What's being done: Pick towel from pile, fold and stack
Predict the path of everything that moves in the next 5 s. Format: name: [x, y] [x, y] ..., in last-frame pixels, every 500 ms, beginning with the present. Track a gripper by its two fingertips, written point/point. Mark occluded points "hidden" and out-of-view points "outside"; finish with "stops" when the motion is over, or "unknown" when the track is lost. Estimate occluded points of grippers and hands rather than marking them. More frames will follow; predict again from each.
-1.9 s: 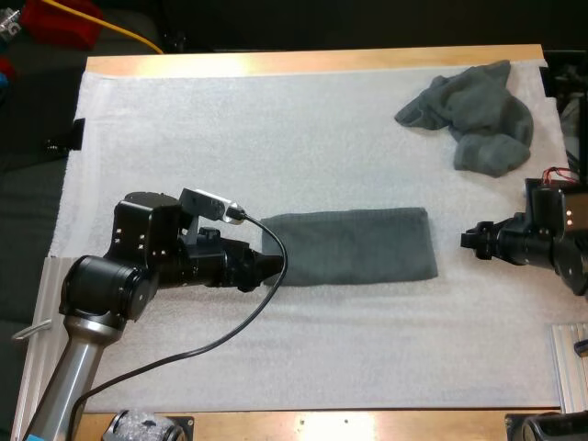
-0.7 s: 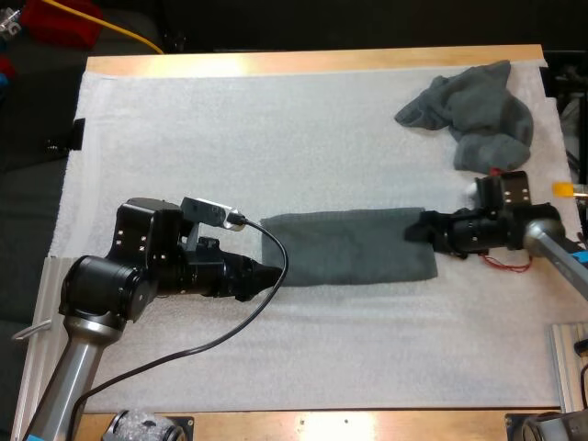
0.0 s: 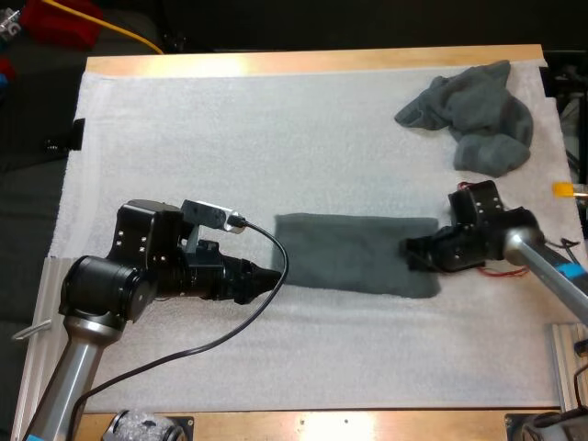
dark gray towel: [356, 255] [425, 258] [418, 256] [409, 255] [402, 256] stops
robot's left gripper: [249, 266]/[281, 269] [254, 256]/[285, 260] [256, 257]/[286, 261] [257, 257]/[287, 262] [257, 258]/[287, 262] [261, 260]/[289, 265] stops
robot's right gripper: [422, 260]/[423, 260] [490, 254]/[491, 254] [477, 250]/[479, 249] [442, 242]/[443, 242] [408, 246]/[409, 246] [404, 256]/[407, 256] [376, 260]/[404, 258] [346, 266]/[372, 261] [351, 267]/[378, 261] [375, 266]/[404, 255] [400, 268]/[429, 253]

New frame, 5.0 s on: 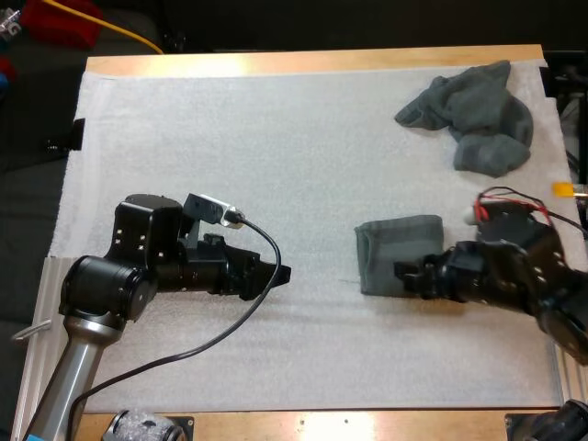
dark gray towel: [401, 257] [401, 257] [401, 257] [401, 257] [401, 257] [401, 257] [405, 258] [408, 258] [395, 259] [337, 252] [262, 242]
robot's left gripper: [263, 260]/[290, 265] [266, 251]/[293, 256] [280, 244]/[306, 238] [317, 245]/[348, 236] [342, 260]/[371, 246] [354, 267]/[380, 247] [374, 272]/[402, 251] [395, 272]/[416, 258] [390, 278]/[391, 277] [324, 253]/[325, 252] [249, 243]/[251, 243]
robot's right gripper: [400, 268]/[429, 253] [418, 272]/[465, 248] [420, 276]/[467, 252] [421, 280]/[468, 256] [421, 280]/[468, 256] [422, 281]/[468, 256] [420, 283]/[466, 258] [427, 283]/[474, 256] [426, 285]/[472, 257] [423, 290]/[467, 261] [423, 290]/[466, 261]

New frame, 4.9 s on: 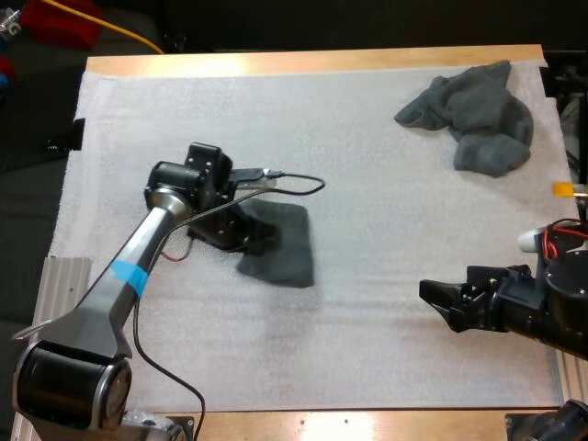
dark gray towel: [276, 243] [208, 242] [172, 241] [158, 245] [153, 247] stops
robot's left gripper: [262, 242]/[264, 242] [190, 238]/[191, 238] [146, 235]/[148, 235] [131, 238]/[144, 237] [106, 238]/[149, 233] [132, 213]/[175, 206] [174, 211]/[220, 214] [160, 227]/[208, 232] [131, 240]/[183, 242] [89, 262]/[145, 258] [67, 338]/[128, 340]
robot's right gripper: [423, 290]/[466, 261] [422, 291]/[466, 262] [422, 291]/[466, 262] [422, 291]/[466, 262] [422, 291]/[465, 262] [422, 291]/[465, 262] [417, 280]/[461, 249] [479, 236]/[533, 217] [523, 233]/[585, 219] [536, 256]/outside [554, 302]/outside

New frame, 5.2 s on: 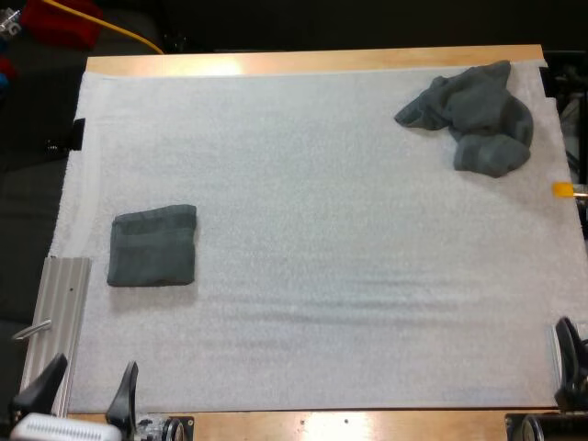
robot's left gripper: [64, 370]/[125, 374] [79, 400]/[137, 403] [104, 381]/[158, 388] [127, 329]/[176, 335] [132, 323]/[180, 330] stops
robot's right gripper: [559, 329]/outside [561, 371]/outside [547, 351]/outside [528, 325]/outside [521, 325]/[584, 309] stops

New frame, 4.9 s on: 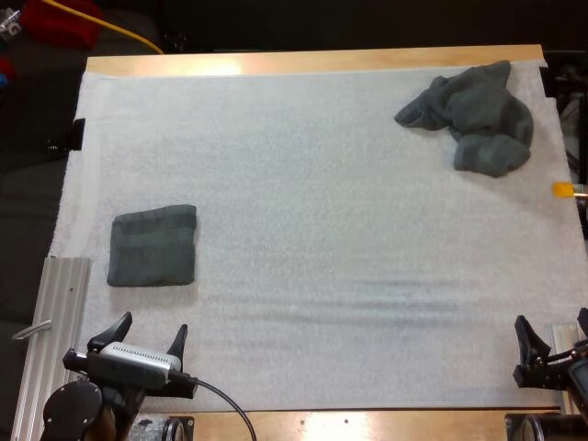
robot's left gripper: [132, 323]/[180, 330] [132, 323]/[180, 330] [132, 323]/[180, 330] [132, 323]/[180, 330] [132, 323]/[180, 330] [132, 323]/[180, 330] [132, 323]/[180, 330] [132, 323]/[180, 330] [132, 323]/[180, 330] [108, 318]/[160, 319] [113, 321]/[164, 322]

